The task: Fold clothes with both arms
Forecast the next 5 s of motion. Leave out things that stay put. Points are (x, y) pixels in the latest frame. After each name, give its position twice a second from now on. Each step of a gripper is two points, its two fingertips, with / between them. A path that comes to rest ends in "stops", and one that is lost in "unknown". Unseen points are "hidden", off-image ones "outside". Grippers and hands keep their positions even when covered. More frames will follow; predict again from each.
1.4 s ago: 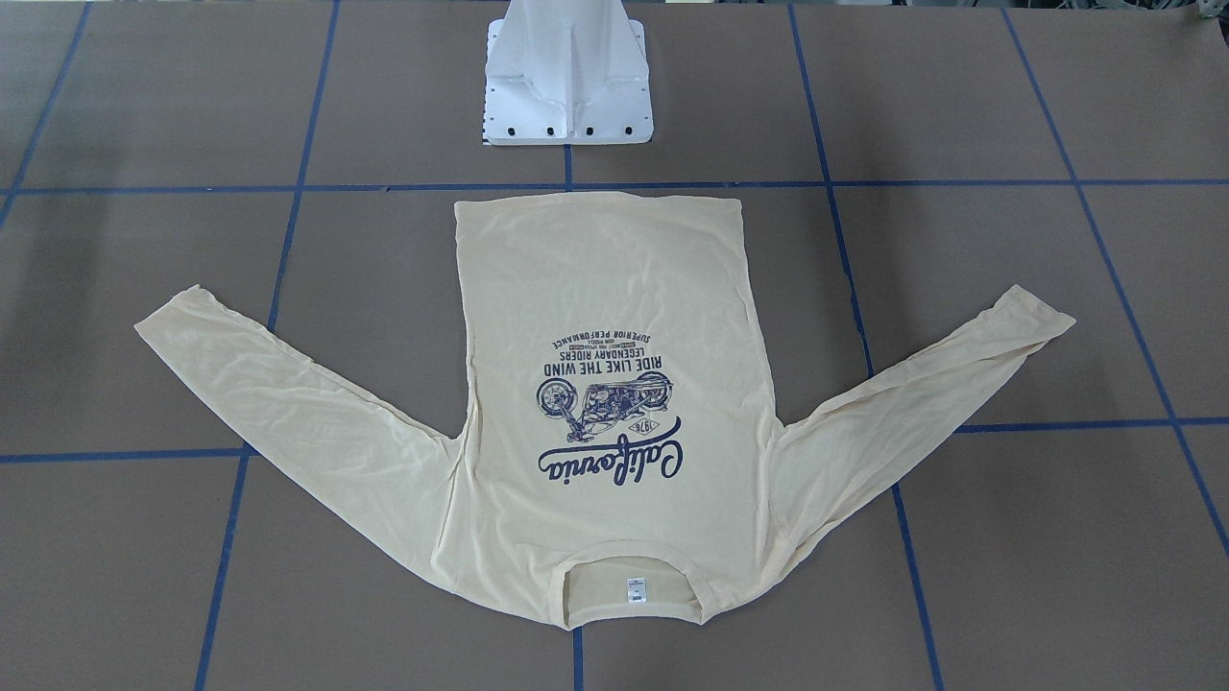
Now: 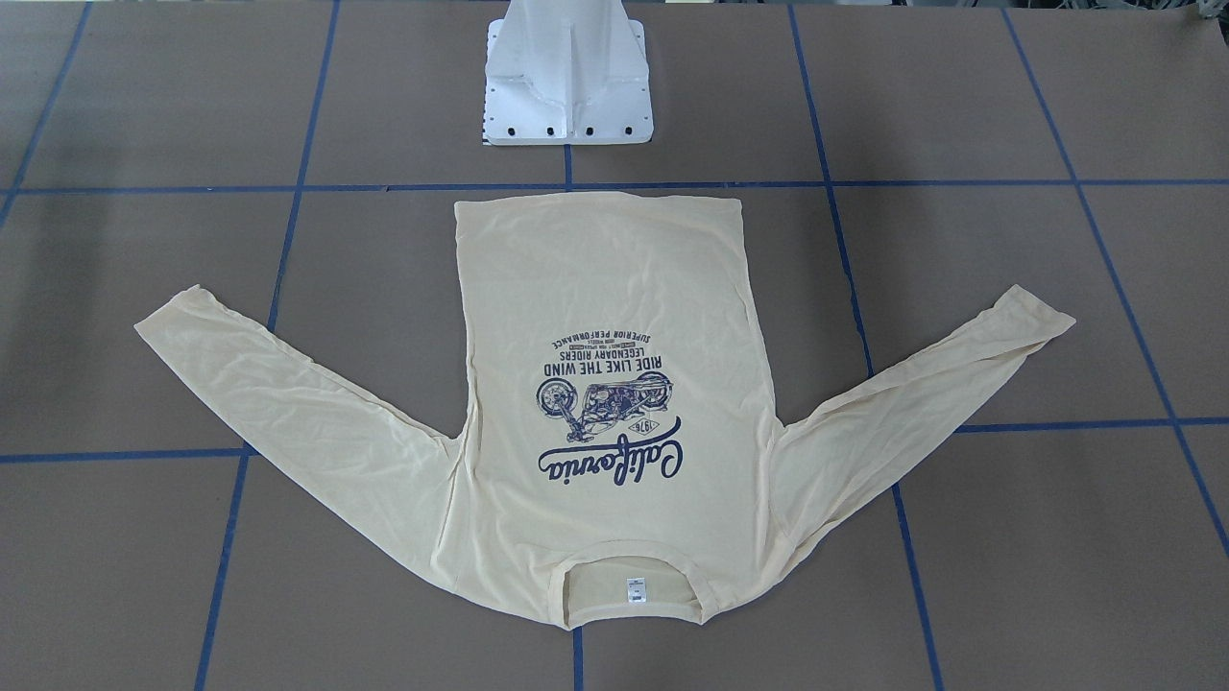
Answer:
robot's right gripper: outside outside outside (39, 317)/outside (107, 327)/(44, 336) (161, 330)/(102, 336) (161, 322)/(114, 327) (162, 323)/(128, 327) (165, 324)/(131, 328) (160, 326)/(138, 328) (156, 325)/(156, 325)

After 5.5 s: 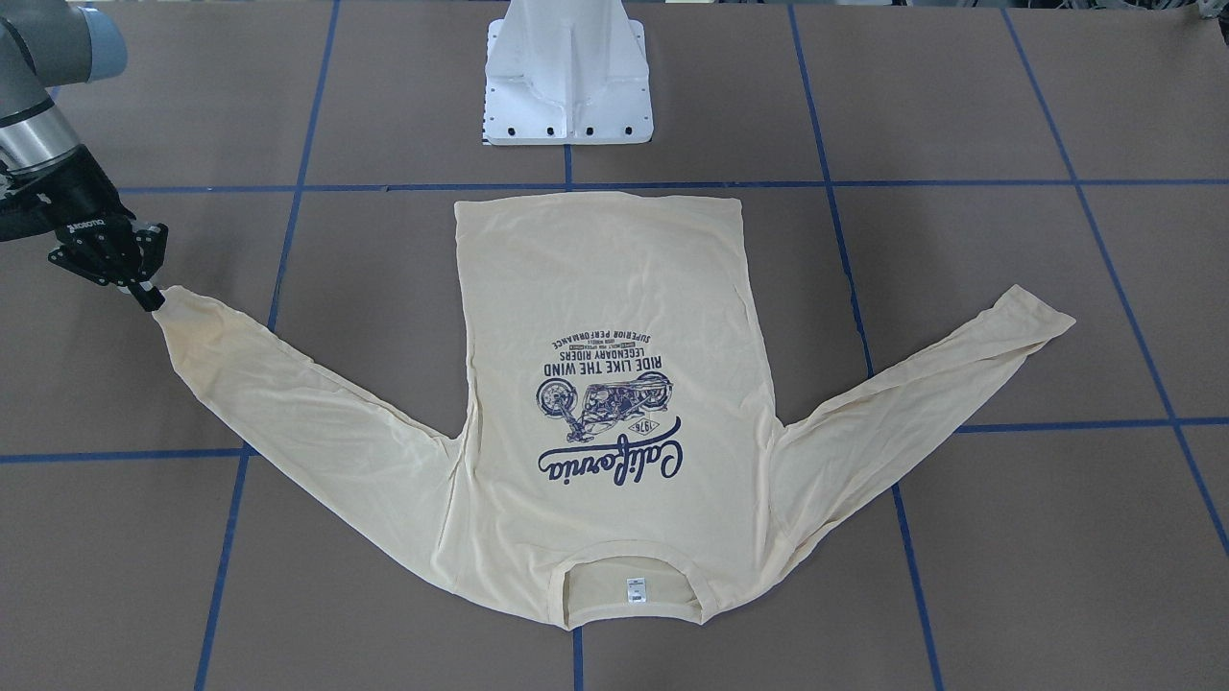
cream long-sleeve printed shirt: (603, 417) (612, 419) (621, 420) (632, 420) (642, 420) stops
robot's left gripper: outside outside outside outside outside outside outside outside outside outside outside/(1177, 274)
robot's right gripper: (160, 309)/(159, 309) (260, 341)/(259, 341) (410, 380)/(409, 380) (606, 433)/(605, 433) (758, 428)/(758, 428) (820, 428)/(820, 429) (844, 428)/(841, 429) (894, 410)/(816, 422) (837, 400)/(740, 403) (578, 436)/(486, 442) (272, 390)/(175, 412)

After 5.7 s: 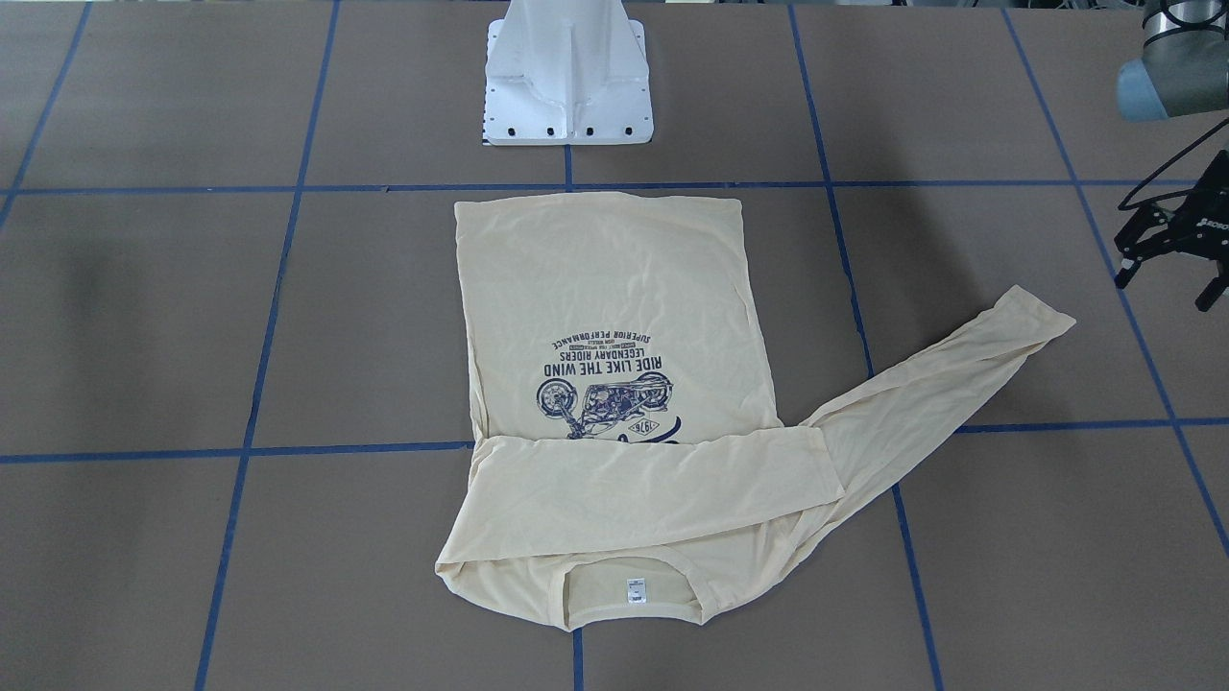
robot's left gripper: (1197, 308)/(1121, 287) (1155, 318)/(1092, 297) (1112, 332)/(1056, 310) (1093, 336)/(1047, 317) (1083, 339)/(1048, 324) (1064, 332)/(1057, 329) (1051, 322)/(1050, 322) (1039, 335)/(1039, 335) (992, 373)/(992, 373) (933, 410)/(932, 410) (826, 411)/(826, 410)

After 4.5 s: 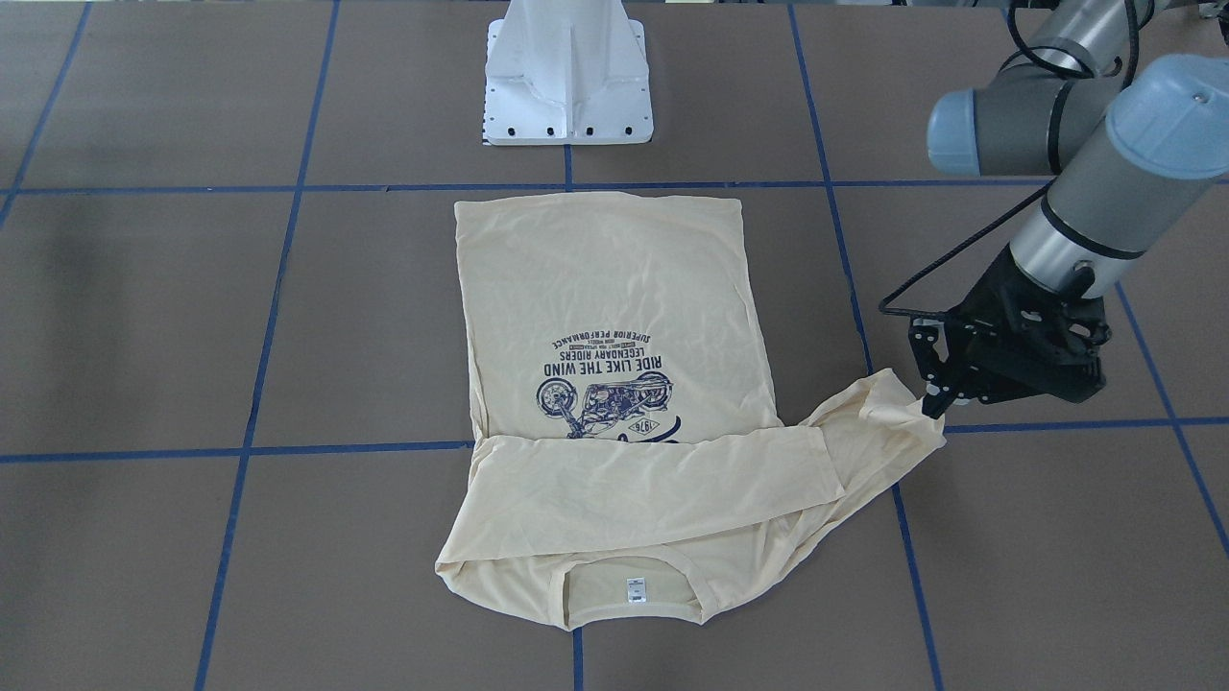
robot's left gripper: (931, 411)/(930, 410) (822, 411)/(821, 410) (655, 421)/(655, 421) (496, 423)/(496, 423) (424, 444)/(424, 444) (441, 463)/(407, 459) (511, 465)/(424, 450) (673, 385)/(596, 359) (797, 307)/(725, 281) (848, 274)/(783, 249) (796, 234)/(740, 215)
robot's right gripper: outside outside outside outside outside outside outside outside (159, 286)/(88, 300) (335, 212)/(269, 219) (384, 170)/(319, 173)

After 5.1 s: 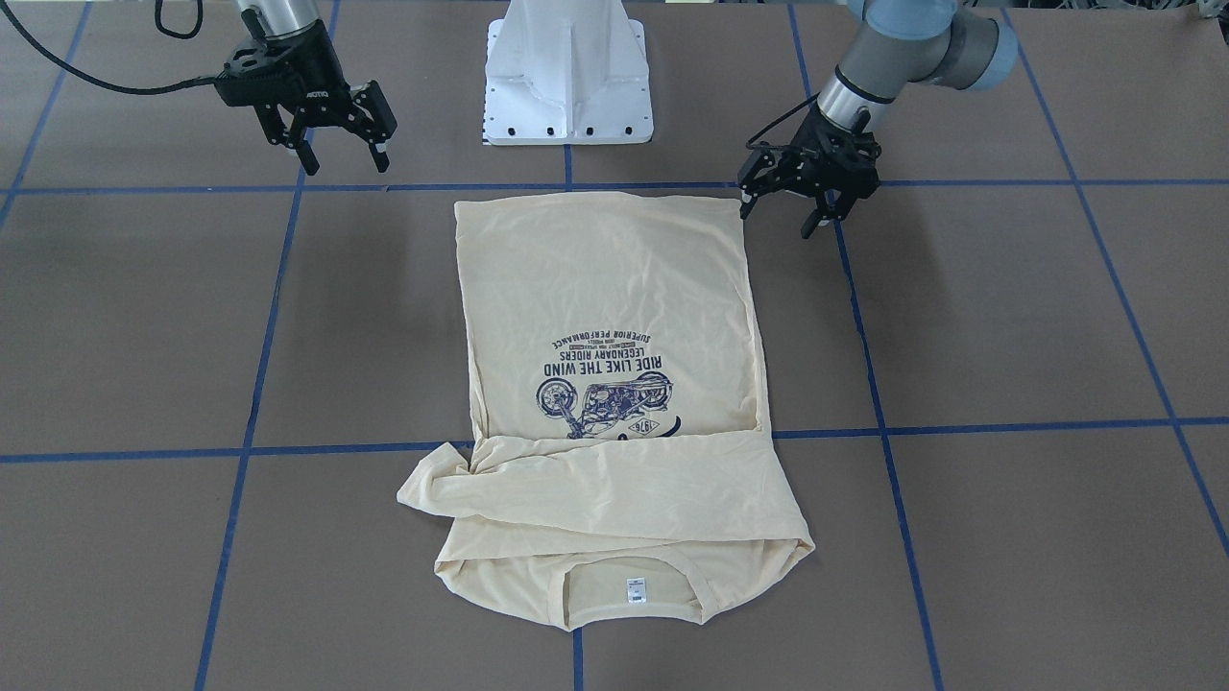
robot's left gripper: (791, 230)/(735, 212) (746, 218)/(707, 207) (739, 219)/(704, 210) (744, 219)/(710, 212) (741, 217)/(711, 211) (738, 213)/(711, 208) (732, 210)/(715, 207) (725, 209)/(723, 208) stops
robot's right gripper: (385, 169)/(321, 172) (387, 169)/(323, 172) (388, 169)/(324, 172) (388, 169)/(324, 173) (389, 170)/(324, 173) (389, 170)/(325, 173) (390, 169)/(326, 172) (399, 172)/(336, 175) (457, 193)/(397, 196) (469, 195)/(419, 197) (482, 203)/(447, 205)

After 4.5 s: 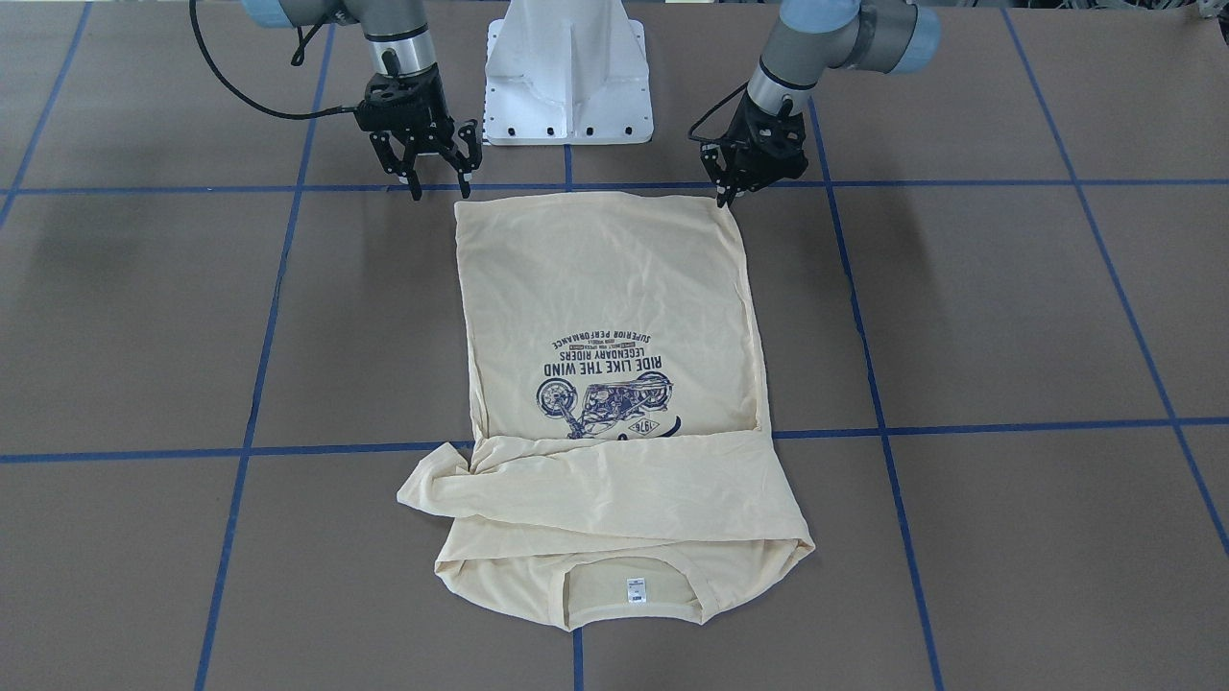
cream long-sleeve printed shirt: (613, 418) (613, 418) (613, 418) (612, 418) (611, 415) (596, 328) (584, 260) (587, 281) (590, 301) (592, 318) (594, 332)
robot's left gripper: (721, 206)/(720, 205) (721, 205)/(720, 205) (721, 205)/(720, 205) (721, 205)/(720, 205) (718, 198)/(716, 198) (718, 121)/(716, 120) (704, 6)/(703, 5) (702, 59)/(700, 58) (717, 149)/(715, 149) (723, 230)/(722, 229) (740, 281)/(738, 281)
robot's right gripper: (468, 195)/(420, 197) (482, 203)/(447, 205) (481, 209)/(451, 211) (471, 211)/(462, 212) (465, 209)/(465, 209) (428, 147)/(428, 147) (403, 40)/(403, 40) (419, 93)/(418, 93) (432, 178)/(431, 178) (432, 232)/(431, 232) (436, 296)/(435, 296)

